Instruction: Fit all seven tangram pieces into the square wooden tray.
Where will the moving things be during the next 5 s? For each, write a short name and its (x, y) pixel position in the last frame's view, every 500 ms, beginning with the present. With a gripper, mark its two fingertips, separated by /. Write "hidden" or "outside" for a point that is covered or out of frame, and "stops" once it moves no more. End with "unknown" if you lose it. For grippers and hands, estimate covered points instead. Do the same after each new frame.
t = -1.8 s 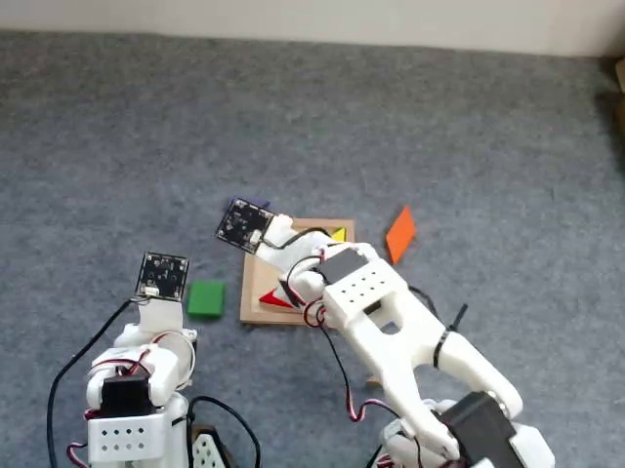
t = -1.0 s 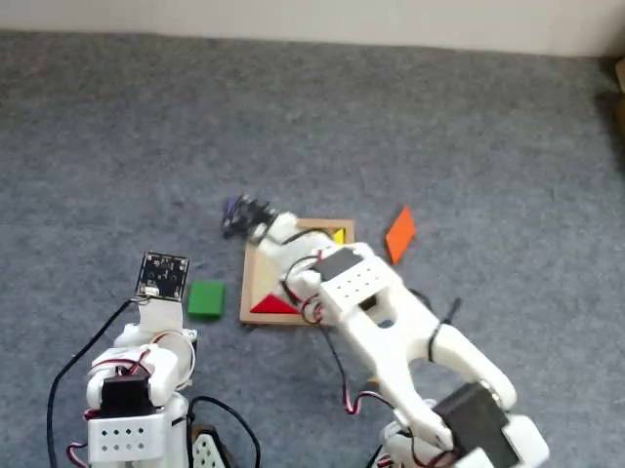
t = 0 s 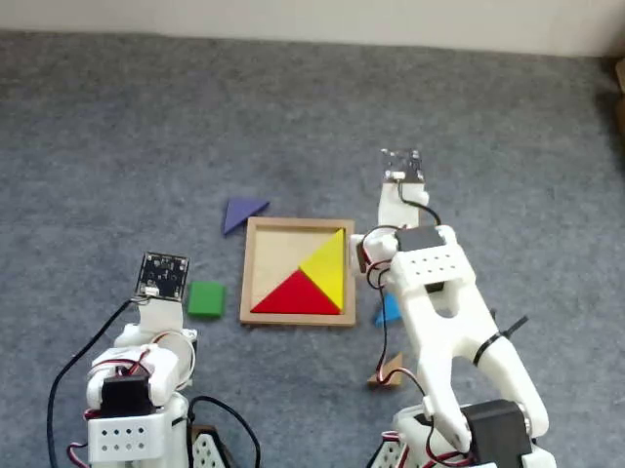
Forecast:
orange parallelogram: hidden (400, 235) (400, 235) (393, 237) (344, 242) (302, 247) (287, 246) (296, 236) (298, 237) stops
right gripper: (375, 276)/(412, 273) (379, 250)/(417, 250) (381, 243)/(416, 243) (381, 236)/(407, 235) (331, 240)/(357, 238) (289, 244)/(315, 241) (274, 245)/(300, 239) (284, 242)/(307, 228) (292, 249)/(303, 228) (300, 254)/(302, 227) (304, 246)/(312, 221)

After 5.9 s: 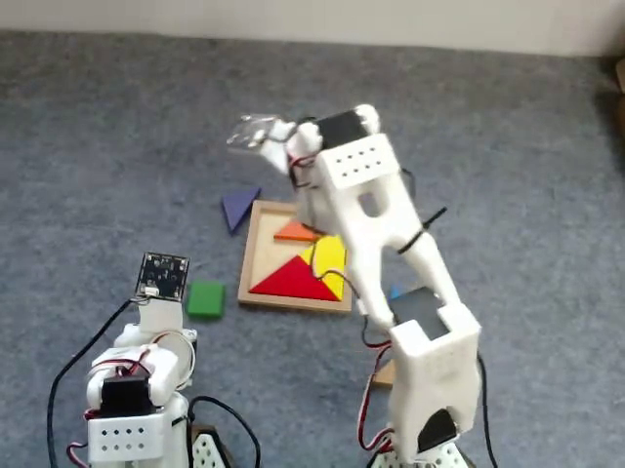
right gripper: (312, 232)/(329, 210) (347, 282)/(372, 265) (368, 318)/(398, 307) (377, 319)/(407, 313) (377, 320)/(408, 314) (378, 321)/(408, 315) (378, 320)/(408, 315) (378, 316)/(405, 311) (377, 310)/(399, 307) (378, 301)/(399, 298) (316, 280)/(336, 273)

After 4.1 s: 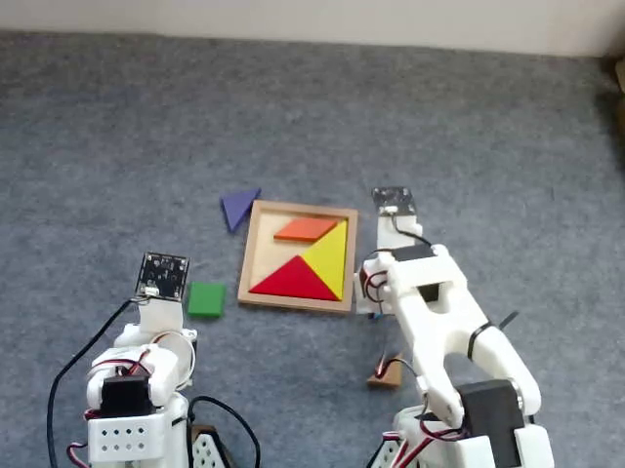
small blue triangle: (386, 305) hidden hidden hidden hidden (266, 263) (266, 263) hidden hidden hidden (262, 257)
right gripper: (377, 309)/(397, 306) (379, 299)/(399, 295) (301, 275)/(320, 267) (273, 268)/(292, 261) (257, 266)/(277, 259) (259, 262)/(282, 253) (257, 271)/(280, 261) (253, 279)/(277, 268) (255, 280)/(279, 269) (254, 295)/(278, 282) (301, 273)/(323, 264)

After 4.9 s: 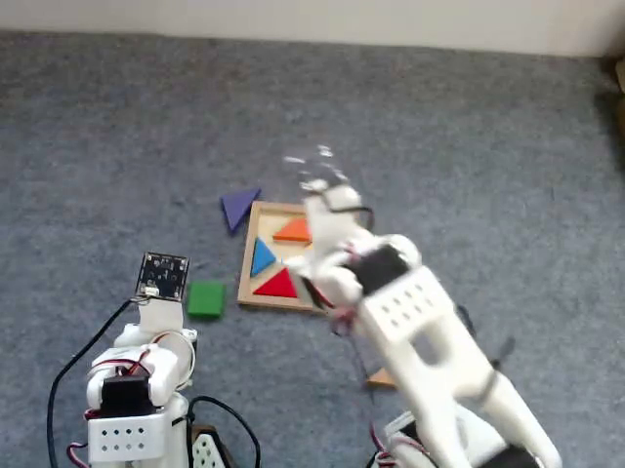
left gripper: (168, 361)/(176, 361) (168, 361)/(176, 361) (168, 361)/(176, 361) (164, 351)/(172, 352) (149, 309)/(164, 311) (155, 294)/(201, 303) (163, 303)/(215, 316) (178, 297)/(221, 310) (181, 292)/(217, 306) (197, 263)/(229, 277) (242, 242)/(272, 259)
right gripper: (287, 263)/(311, 254) (354, 311)/(370, 306) (410, 351)/(418, 350) (415, 357)/(423, 357) stops

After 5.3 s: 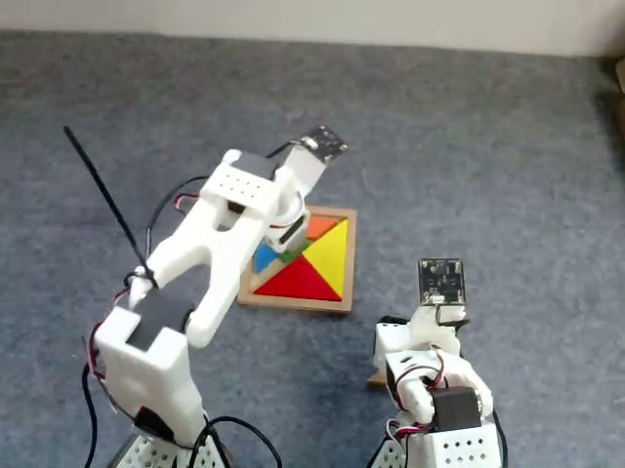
small blue triangle: (262, 257) (261, 257) (261, 257) (260, 262) (259, 270) (259, 273) (259, 273) (259, 273) (259, 273) (263, 279) (267, 285)
green square: (288, 244) (286, 246) (286, 246) (283, 248) (279, 252) (277, 254) (277, 254) (277, 254) (278, 254) (281, 258) (283, 263)
left gripper: (272, 232)/(301, 252) (271, 231)/(305, 251) (270, 230)/(298, 246) (257, 223)/(283, 237) (235, 211)/(262, 223) (223, 204)/(250, 218) (217, 200)/(244, 218) (220, 200)/(246, 218) (225, 201)/(247, 218) (226, 205)/(246, 221) (230, 209)/(251, 226)

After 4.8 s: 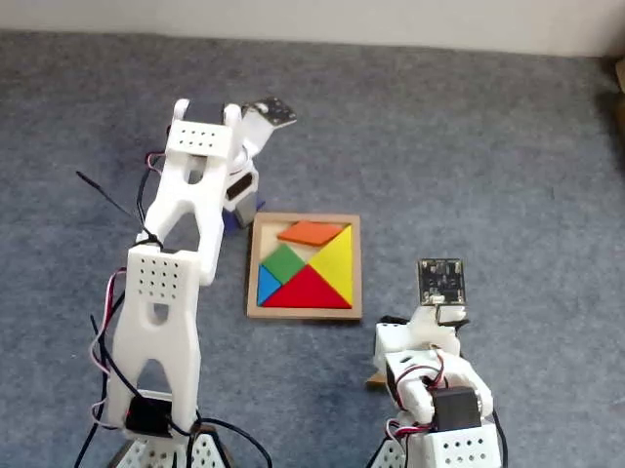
purple triangle: (235, 211) (246, 210) (261, 236) (264, 238) (266, 239) (271, 237) (275, 234) hidden hidden (275, 234) (275, 234)
left gripper: (225, 209)/(245, 225) (237, 210)/(260, 226) (250, 233)/(270, 250) (248, 230)/(269, 246) (245, 227)/(267, 243) (256, 229)/(274, 243) (274, 240)/(289, 251) (292, 259)/(305, 269) (309, 278)/(322, 287) (330, 306)/(342, 315) (356, 351)/(377, 370)
right gripper: (415, 357)/(423, 357) (415, 357)/(423, 357) (420, 357)/(428, 357) (420, 357)/(428, 357) (420, 357)/(428, 357) (420, 357)/(428, 357) (423, 357)/(431, 357) (432, 357)/(440, 358) (440, 357)/(448, 358) (456, 357)/(464, 359) (462, 357)/(470, 360)

